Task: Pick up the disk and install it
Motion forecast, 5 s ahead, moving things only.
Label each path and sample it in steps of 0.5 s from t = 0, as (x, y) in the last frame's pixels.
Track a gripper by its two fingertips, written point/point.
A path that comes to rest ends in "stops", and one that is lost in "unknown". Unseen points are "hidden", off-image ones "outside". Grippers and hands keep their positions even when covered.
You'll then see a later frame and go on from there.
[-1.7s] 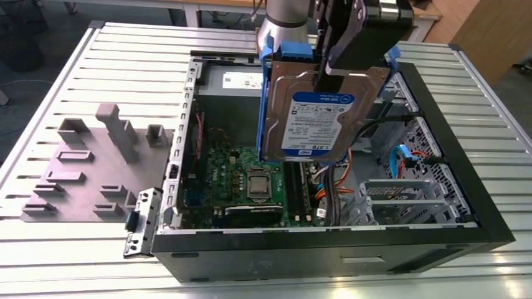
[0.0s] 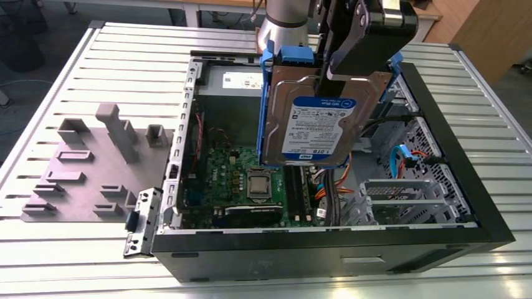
hard disk in blue caddy: (318, 108) (324, 108) (330, 109) (336, 109) (341, 110) (344, 110) (347, 110) (349, 110) (352, 110) (357, 111) (363, 111)
gripper: (323, 75)/(327, 94) (326, 76)/(331, 94) (333, 76)/(337, 94) (340, 76)/(345, 94) (346, 76)/(352, 94) (349, 76)/(355, 95) (354, 77)/(360, 95) (354, 77)/(360, 95) (358, 77)/(364, 95) (366, 77)/(372, 95) (372, 78)/(379, 96)

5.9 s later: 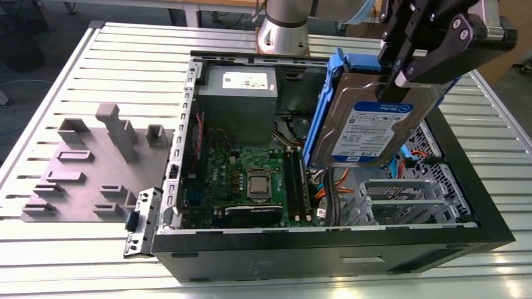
hard disk in blue caddy: (373, 112) (377, 112) (382, 112) (386, 112) (390, 112) (391, 112) (393, 113) (394, 113) (396, 113) stops
gripper: (381, 80)/(388, 98) (386, 80)/(394, 98) (391, 80)/(399, 98) (395, 81)/(403, 98) (398, 81)/(407, 98) (400, 81)/(409, 98) (402, 81)/(410, 99) (403, 81)/(412, 99) (405, 81)/(413, 99) stops

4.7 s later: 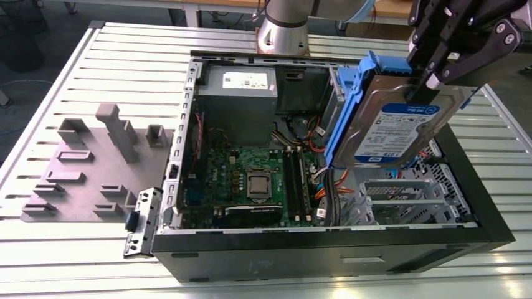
hard disk in blue caddy: (398, 113) (400, 115) (401, 116) (401, 118) (401, 119) (401, 120) (403, 120) (407, 121) (413, 127) (418, 134) (425, 138)
gripper: (406, 81)/(415, 99) (408, 82)/(417, 100) (409, 85)/(418, 103) (410, 88)/(418, 105) (409, 89)/(418, 106) (409, 89)/(418, 106) (410, 89)/(419, 107) (417, 90)/(426, 108) (420, 96)/(430, 114) (429, 105)/(439, 124) (439, 108)/(449, 127)

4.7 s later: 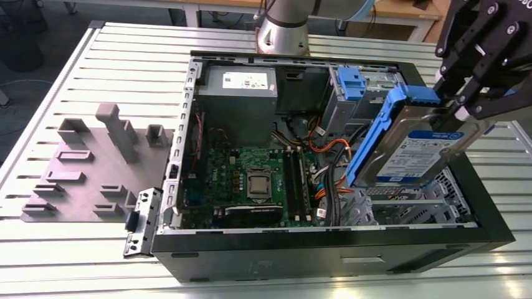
hard disk in blue caddy: (421, 136) (427, 139) (434, 142) (440, 144) (441, 146) (439, 148) (439, 149) (439, 149) (434, 153) (431, 156) (427, 161)
gripper: (433, 106)/(442, 125) (443, 109)/(453, 128) (452, 112)/(463, 130) (457, 115)/(468, 133) (458, 118)/(469, 136) (456, 120)/(467, 139) (455, 121)/(466, 139) (454, 122)/(464, 141) (450, 127)/(460, 145) (445, 132)/(455, 150) (441, 137)/(450, 155)

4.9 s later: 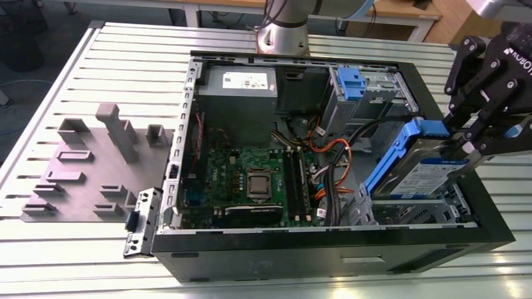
hard disk in blue caddy: (428, 160) (424, 165) (420, 168) (417, 171) (417, 171) (417, 172) (416, 173) (415, 174) (400, 193) (391, 204) (391, 204)
gripper: (442, 136)/(451, 154) (437, 142)/(446, 159) (433, 146)/(442, 164) (431, 149)/(439, 167) (430, 150)/(439, 167) (430, 150)/(438, 167) (428, 153)/(436, 170) stops

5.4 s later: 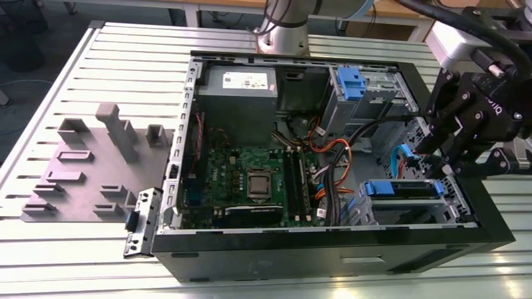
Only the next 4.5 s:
gripper: (426, 152)/(437, 174) (424, 155)/(434, 178) (421, 160)/(431, 182) (419, 162)/(429, 184) (419, 162)/(429, 184) (417, 163)/(426, 185) (416, 163)/(426, 185) (416, 164)/(425, 186) stops

